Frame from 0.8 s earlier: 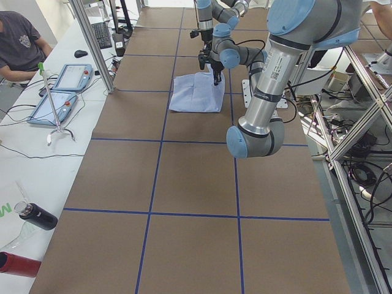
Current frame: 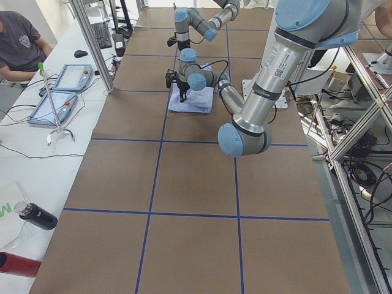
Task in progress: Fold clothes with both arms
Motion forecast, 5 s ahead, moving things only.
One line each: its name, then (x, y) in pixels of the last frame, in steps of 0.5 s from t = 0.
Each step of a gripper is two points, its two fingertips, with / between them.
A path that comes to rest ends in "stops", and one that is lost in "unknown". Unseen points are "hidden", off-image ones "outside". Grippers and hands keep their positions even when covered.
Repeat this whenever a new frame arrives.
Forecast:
robot's left gripper: (181, 102)/(181, 102) (180, 104)/(180, 103) (180, 104)/(179, 102) (177, 107)/(176, 97) (168, 113)/(168, 101) (166, 120)/(166, 107) (166, 121)/(166, 109) (163, 121)/(163, 109) (162, 120)/(162, 108) (165, 123)/(166, 109) (153, 149)/(159, 134)
robot's right gripper: (187, 69)/(187, 69) (181, 72)/(181, 72) (178, 73)/(179, 72) (174, 74)/(180, 69) (184, 84)/(189, 78) (190, 89)/(191, 81) (182, 92)/(182, 83) (163, 90)/(164, 82) (157, 83)/(158, 75) (161, 56)/(162, 49) (169, 25)/(168, 19)

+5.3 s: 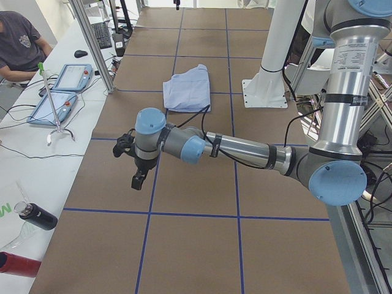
robot's left gripper: (139, 186)/(150, 168) (137, 219)/(151, 199) (150, 232)/(161, 211) (155, 215)/(161, 193) (160, 213)/(165, 191) (161, 214)/(166, 193) stops
robot's right gripper: (178, 10)/(175, 5) (187, 4)/outside (190, 6)/(187, 0) (190, 7)/(189, 2) (192, 8)/(192, 3) (194, 7)/(194, 2) (194, 5)/(194, 0) stops

